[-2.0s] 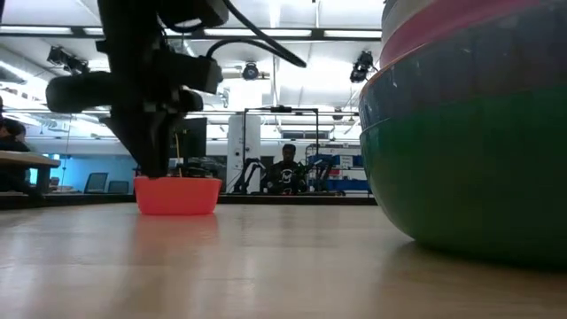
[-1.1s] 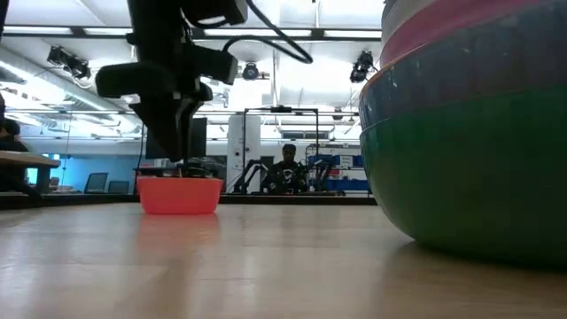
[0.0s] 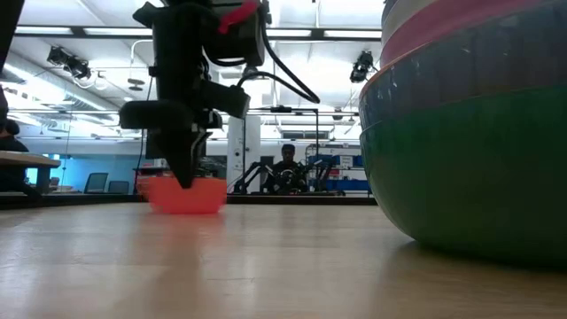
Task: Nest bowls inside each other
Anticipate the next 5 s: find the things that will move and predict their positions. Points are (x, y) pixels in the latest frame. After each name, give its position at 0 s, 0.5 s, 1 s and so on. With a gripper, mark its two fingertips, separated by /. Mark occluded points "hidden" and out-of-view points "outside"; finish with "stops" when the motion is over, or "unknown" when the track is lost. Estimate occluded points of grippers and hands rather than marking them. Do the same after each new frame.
small red bowl: (184, 195) (255, 136) hidden hidden hidden hidden hidden hidden hidden hidden hidden
robot's left gripper: (190, 189)/(188, 190) (248, 127)/(248, 127) outside outside outside outside outside outside outside stops
robot's right gripper: outside outside (517, 5)/(512, 23) (520, 5)/(515, 24) (556, 7)/(546, 29) outside outside outside outside outside outside

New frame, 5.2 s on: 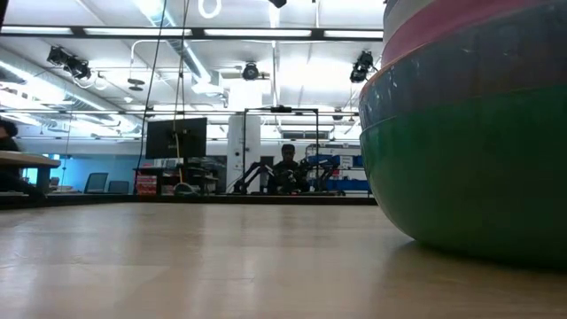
robot's left gripper: (282, 2)/outside (282, 2)/outside outside outside outside outside outside outside outside outside (146, 33)/(144, 28)
robot's right gripper: outside (512, 26)/(499, 47) outside outside outside outside outside outside outside outside (457, 39)/(449, 50)

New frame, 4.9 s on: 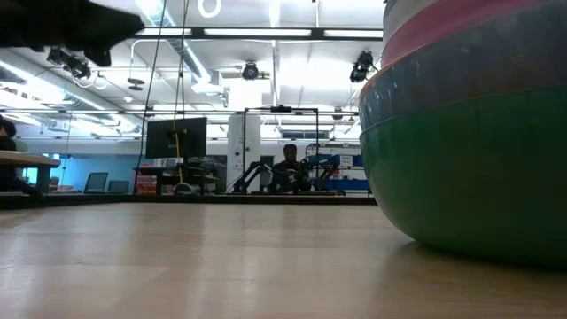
robot's left gripper: (142, 23)/(138, 16) (147, 38)/(145, 33) (142, 27)/(137, 22) (140, 12)/(135, 3) outside outside outside (138, 31)/(130, 22) (141, 79)/(134, 75) (153, 84)/(149, 82) (157, 87)/(153, 85)
robot's right gripper: (461, 28)/(452, 40) (452, 56)/(445, 65) (447, 64)/(443, 72) (455, 47)/(446, 61) outside outside (486, 18)/(464, 37) (469, 66)/(453, 79) (459, 98)/(448, 105) (449, 101)/(442, 107) (446, 103)/(440, 108)

